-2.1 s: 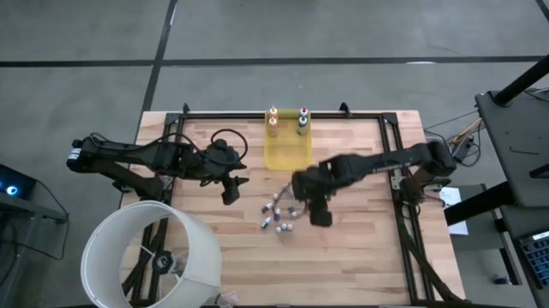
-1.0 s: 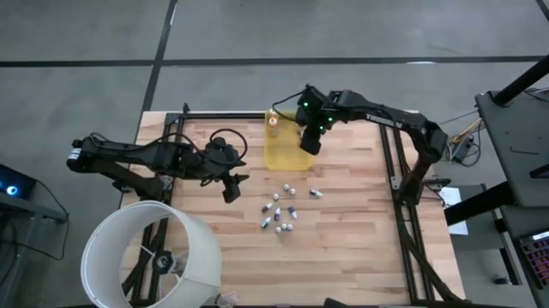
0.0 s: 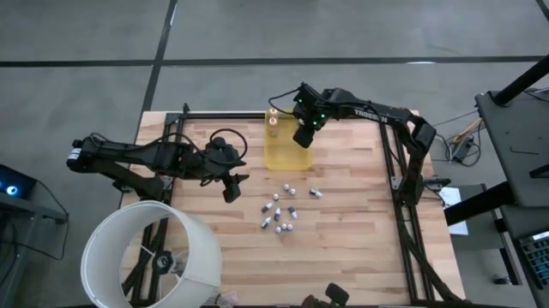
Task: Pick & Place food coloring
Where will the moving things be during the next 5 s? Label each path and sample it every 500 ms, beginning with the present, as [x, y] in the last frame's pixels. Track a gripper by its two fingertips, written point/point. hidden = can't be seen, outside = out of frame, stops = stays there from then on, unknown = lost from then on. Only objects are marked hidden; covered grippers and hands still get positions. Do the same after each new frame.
robot's right gripper: [302, 133]/[304, 129] [303, 128]/[307, 125] [302, 128]/[306, 126] [301, 132]/[305, 129] [300, 133]/[306, 128] [301, 132]/[309, 126] [303, 149]/[308, 141] [304, 182]/[306, 171] [304, 191]/[306, 181] [320, 200]/[321, 190] [308, 199]/[309, 189]

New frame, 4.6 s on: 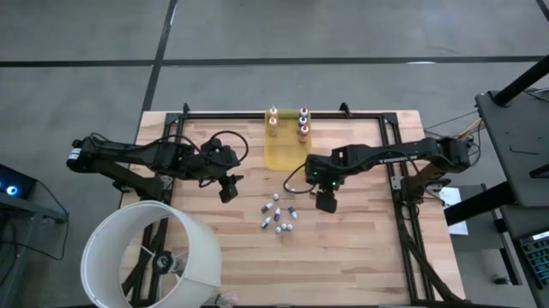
robot's right gripper: [317, 200]/[319, 190] [303, 197]/[305, 188] [298, 190]/[300, 180] [293, 191]/[295, 181] [293, 195]/[295, 186] [290, 197]/[292, 187] [290, 198]/[291, 189] [291, 195]/[292, 190] [292, 191]/[293, 189] [290, 166]/[290, 164] [292, 141]/[293, 139]

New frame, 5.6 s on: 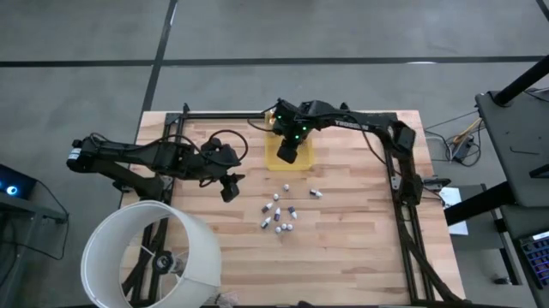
robot's right gripper: [284, 148]/[285, 146] [276, 143]/[277, 141] [277, 141]/[278, 139] [276, 139]/[277, 138] [276, 139]/[277, 137] [274, 144]/[275, 142] [276, 144]/[277, 142] [277, 145]/[278, 143] [276, 147]/[279, 142] [276, 147]/[280, 141] [282, 167]/[283, 160]

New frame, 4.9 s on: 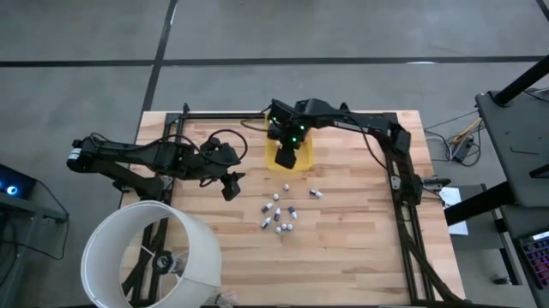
robot's right gripper: [280, 162]/[282, 155] [295, 184]/[296, 176] [318, 201]/[319, 193] [318, 199]/[319, 191] [317, 195]/[319, 188] [320, 194]/[323, 186] [323, 196]/[325, 188] [320, 200]/[321, 192] [315, 199]/[316, 191] stops

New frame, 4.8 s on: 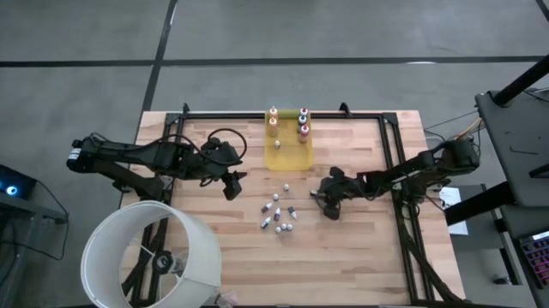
robot's left gripper: [243, 164]/[247, 173] [243, 164]/[247, 173] [243, 163]/[247, 173] [243, 163]/[247, 173] [242, 163]/[247, 173] [242, 163]/[247, 173] [242, 163]/[247, 173] [242, 163]/[247, 173] [244, 163]/[248, 172] [267, 151]/[271, 161] [278, 143]/[284, 158]
robot's right gripper: [316, 197]/[316, 194] [315, 189]/[316, 186] [312, 165]/[313, 162] [305, 155]/[306, 152] [299, 155]/[300, 152] [301, 157]/[301, 155] [301, 158]/[301, 156] [300, 159]/[301, 156] [309, 153]/[310, 150] [327, 142]/[328, 139] [329, 145]/[330, 142]

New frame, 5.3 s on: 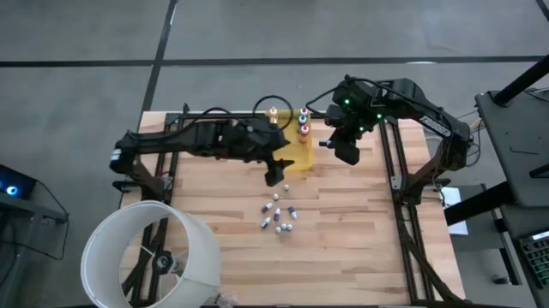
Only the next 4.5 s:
small dark bottle with white cap: [326, 144] [326, 146] [325, 149] [325, 145] [324, 138] [323, 131] [319, 129] stops
robot's left gripper: [290, 144]/[295, 160] [308, 139]/[311, 156] [311, 139]/[316, 154] [315, 147]/[320, 160] [316, 130]/[320, 144] [312, 126]/[315, 139] [312, 122]/[315, 135] stops
robot's right gripper: [329, 147]/[329, 143] [329, 150]/[329, 147] [329, 152]/[329, 149] [330, 152]/[330, 149] [332, 143]/[332, 140] [325, 135]/[325, 131] [321, 134]/[320, 130] stops

